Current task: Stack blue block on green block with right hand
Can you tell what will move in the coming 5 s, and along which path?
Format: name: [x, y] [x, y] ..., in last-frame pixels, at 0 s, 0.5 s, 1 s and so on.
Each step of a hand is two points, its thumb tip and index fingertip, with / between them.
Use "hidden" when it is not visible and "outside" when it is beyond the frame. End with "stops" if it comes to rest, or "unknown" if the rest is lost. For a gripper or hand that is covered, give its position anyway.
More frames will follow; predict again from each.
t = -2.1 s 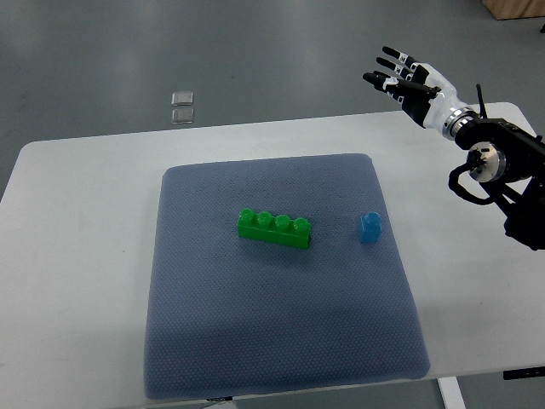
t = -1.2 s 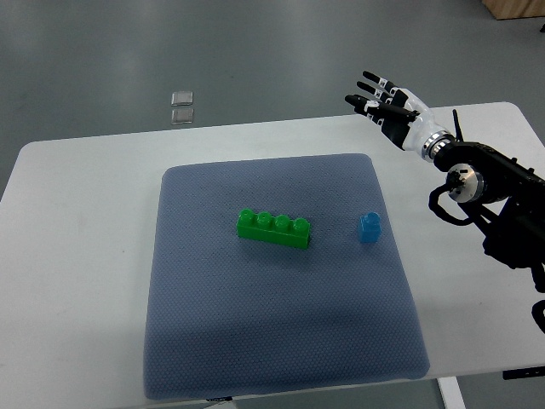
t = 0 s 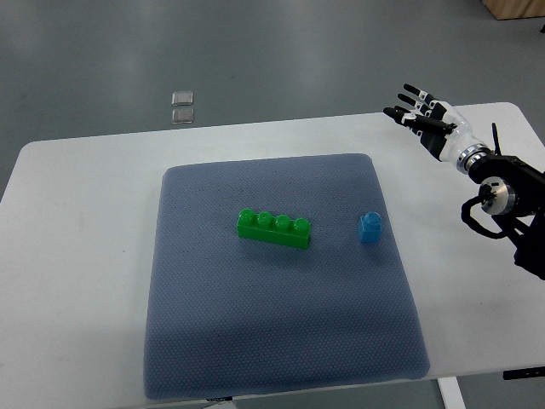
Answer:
right robot hand: [384, 111]/[404, 86] [378, 138]/[377, 85] [390, 197]/[368, 151] [396, 234]/[361, 195] [390, 237]/[359, 207] [386, 240]/[358, 215] [388, 239]/[363, 215] [382, 238]/[359, 218] [379, 236]/[355, 219] stops

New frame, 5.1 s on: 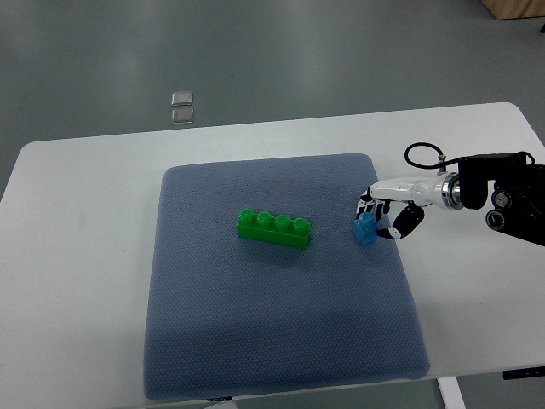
small blue block: [365, 229] [357, 216] [313, 202] [270, 188] [277, 205] [283, 216] stops
right robot hand: [377, 233]/[357, 218] [369, 218]/[349, 204] [325, 203]/[304, 192] [282, 187]/[260, 180] [290, 204]/[266, 199] [295, 213]/[272, 209] [293, 216]/[270, 213] [294, 216]/[271, 212] [297, 217]/[271, 208] [307, 211]/[267, 186] [317, 184]/[274, 135]

